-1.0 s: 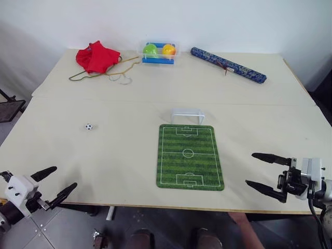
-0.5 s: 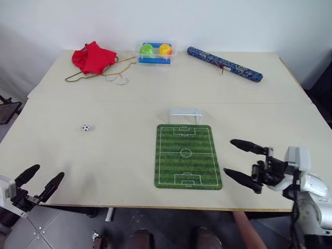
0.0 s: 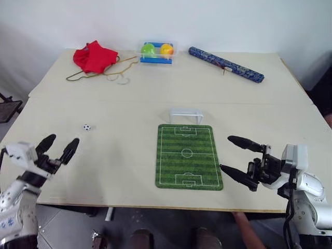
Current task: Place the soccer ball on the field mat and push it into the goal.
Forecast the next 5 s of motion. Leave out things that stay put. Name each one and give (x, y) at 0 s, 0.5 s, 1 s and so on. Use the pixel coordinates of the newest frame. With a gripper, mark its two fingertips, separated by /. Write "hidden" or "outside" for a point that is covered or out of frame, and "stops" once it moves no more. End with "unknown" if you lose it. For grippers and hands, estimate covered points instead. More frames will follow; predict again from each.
small soccer ball: (87, 127) (83, 128) (84, 128) (122, 145) (182, 174) (195, 178) (194, 176) stops
left gripper: (55, 135)/(78, 139) (73, 121)/(94, 125) (83, 125)/(91, 127) (123, 142)/(127, 147) (184, 170)/(185, 179) (197, 173)/(197, 183) (196, 172)/(197, 182) (196, 168)/(197, 187) (194, 173)/(195, 190) (190, 183)/(191, 193) (189, 191)/(190, 196)
right gripper: (228, 137)/(219, 165) (233, 147)/(225, 173) (235, 150)/(226, 175) (247, 155)/(237, 182) (266, 165)/(255, 193) (262, 185)/(255, 219) (260, 191)/(253, 225) (260, 190)/(253, 223) (256, 184)/(251, 218) (251, 176)/(248, 211) (250, 171)/(247, 206)

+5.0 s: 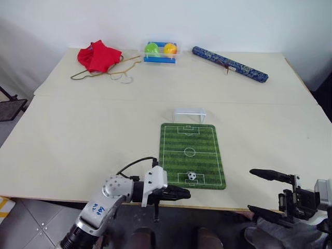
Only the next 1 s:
small soccer ball: (192, 176) (192, 156) (178, 121)
left gripper: (189, 191)/(190, 196) (193, 159)/(194, 162) (163, 130)/(164, 134)
right gripper: (250, 171)/(247, 206) (258, 182)/(250, 217) (266, 169)/(249, 194)

